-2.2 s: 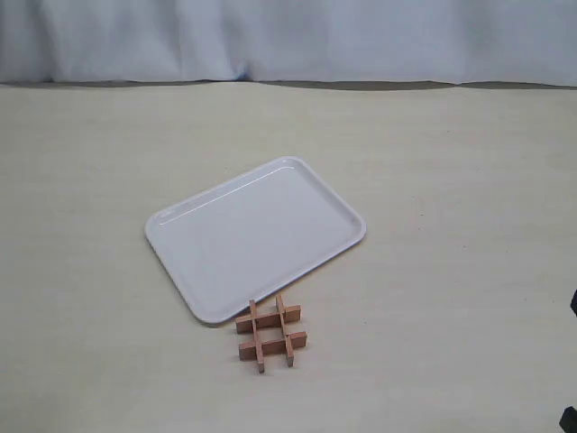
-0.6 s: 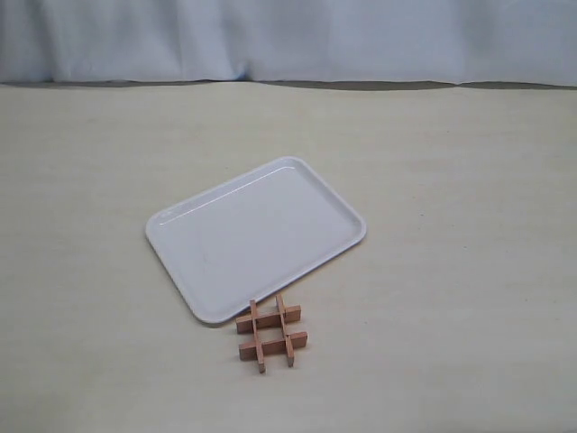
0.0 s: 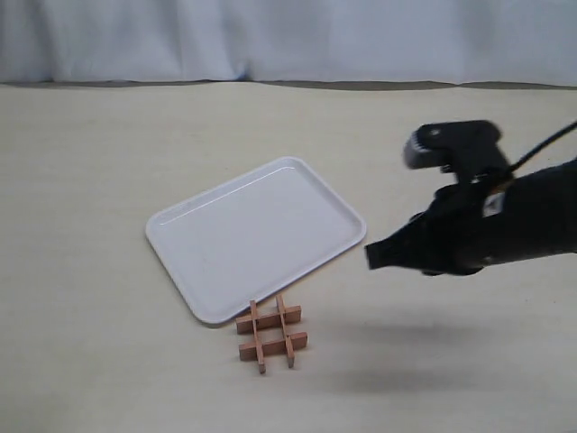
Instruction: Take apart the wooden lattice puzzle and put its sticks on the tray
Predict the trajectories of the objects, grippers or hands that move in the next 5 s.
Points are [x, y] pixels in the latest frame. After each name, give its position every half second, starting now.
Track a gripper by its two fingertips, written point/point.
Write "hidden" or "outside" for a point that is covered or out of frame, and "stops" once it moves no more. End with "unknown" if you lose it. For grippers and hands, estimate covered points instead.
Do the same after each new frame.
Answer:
notched wooden stick: [285, 330] [285, 330] hidden hidden [273, 323] [274, 250] [282, 185] [286, 199] stops
notched wooden stick: [269, 319] [269, 319] [269, 319] [266, 320] [253, 324] hidden [253, 324] stops
robot's right gripper: [393, 256]/[396, 256] [308, 313]/[312, 310] [287, 372]/[324, 351] [274, 375]/[306, 360] [286, 366]/[292, 363] [262, 281]/[268, 279] [305, 208]/[309, 207] [280, 201]/[311, 188] [281, 278]/[312, 253] [260, 404]/[293, 368] [247, 398]/[282, 368]

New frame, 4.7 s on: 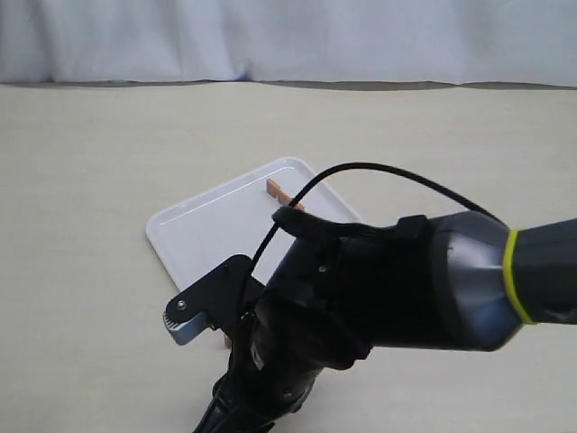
notched wooden stick: hidden hidden hidden [238, 217] hidden [256, 235] [256, 235] [256, 235] [256, 235] hidden hidden
robot's right gripper: [238, 421]/[273, 385] [249, 384]/[284, 356] [263, 369]/[269, 365] [247, 303]/[253, 299] [267, 227]/[274, 224] [254, 227]/[296, 212] [273, 296]/[314, 265] [257, 409]/[257, 344] [270, 387]/[258, 340] [271, 375]/[263, 349] [253, 349]/[251, 343]

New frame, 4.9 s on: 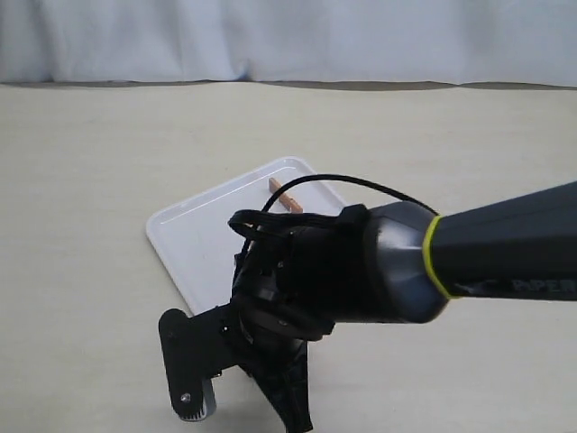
notched wooden stick: hidden [256, 322] [256, 322] [256, 322] [256, 322] [256, 322] [256, 322] hidden hidden [248, 234] [248, 234]
robot's right gripper: [262, 361]/[261, 354] [180, 250]/[179, 242] [237, 204]/[239, 199] [236, 229]/[264, 188] [229, 301]/[235, 243] [254, 340]/[246, 285] [264, 341]/[257, 309] [224, 239]/[225, 235] [226, 232]/[265, 194] [271, 223]/[277, 217] [338, 262]/[341, 259]

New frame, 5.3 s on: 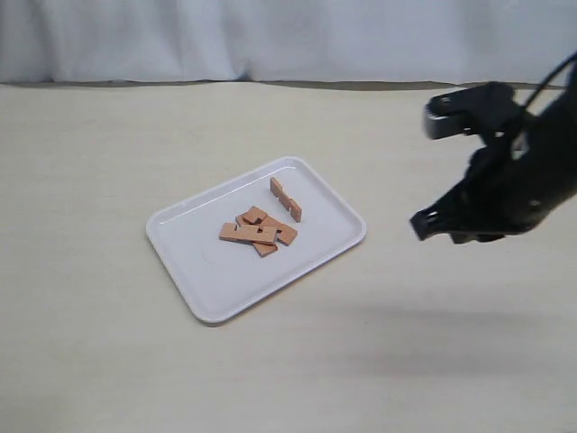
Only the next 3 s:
robot's right gripper: [451, 236]/[456, 234] outside outside outside outside outside outside

